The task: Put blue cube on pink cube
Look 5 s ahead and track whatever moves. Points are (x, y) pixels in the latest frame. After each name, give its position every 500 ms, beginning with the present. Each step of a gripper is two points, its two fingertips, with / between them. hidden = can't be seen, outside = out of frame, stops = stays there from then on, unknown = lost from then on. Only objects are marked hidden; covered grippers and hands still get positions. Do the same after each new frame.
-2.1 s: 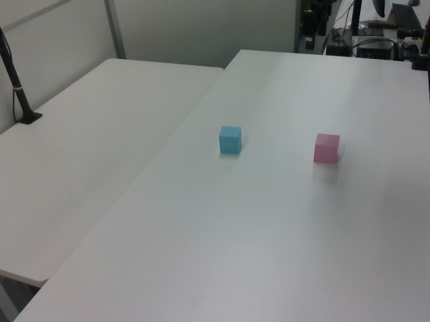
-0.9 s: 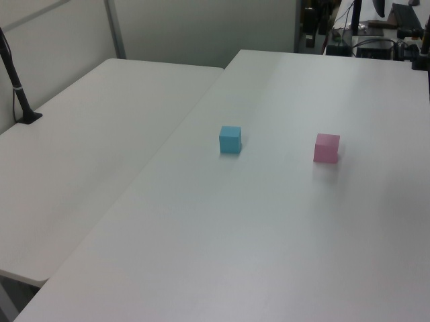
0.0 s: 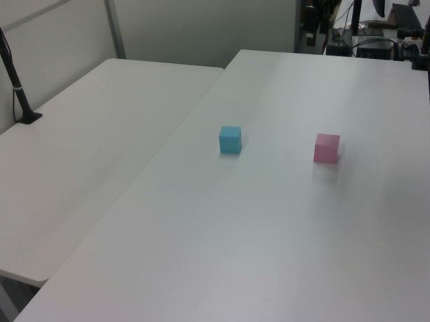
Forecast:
blue cube: (230, 140) (230, 140) (230, 140) (230, 140) (230, 140) (230, 140) (230, 140) (230, 140) (230, 140) (230, 129) (233, 96)
gripper: (323, 35)/(311, 46) (323, 34)/(311, 46) (317, 39)/(305, 51) (282, 57)/(272, 69) (250, 84)/(241, 97) (243, 105)/(235, 119) (239, 122)/(232, 138) (234, 131)/(228, 147) (232, 136)/(228, 148) (230, 128)/(226, 139) (236, 89)/(230, 99)

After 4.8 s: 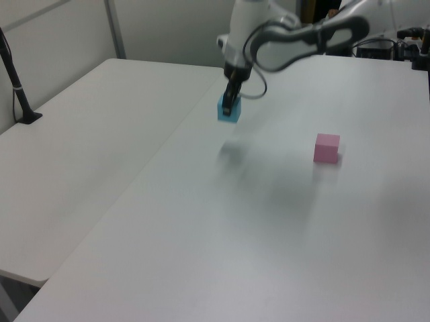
blue cube: (229, 109) (242, 71) (257, 54) (304, 48) (337, 57) (340, 78) (331, 101) (326, 117) (328, 125) stops
gripper: (232, 105)/(227, 115) (245, 63)/(239, 71) (256, 52)/(250, 59) (309, 45)/(305, 52) (344, 57)/(342, 65) (341, 77)/(339, 86) (332, 100)/(329, 109) (327, 114)/(324, 124) (329, 121)/(327, 132) (329, 121)/(326, 136) (329, 98)/(325, 115)

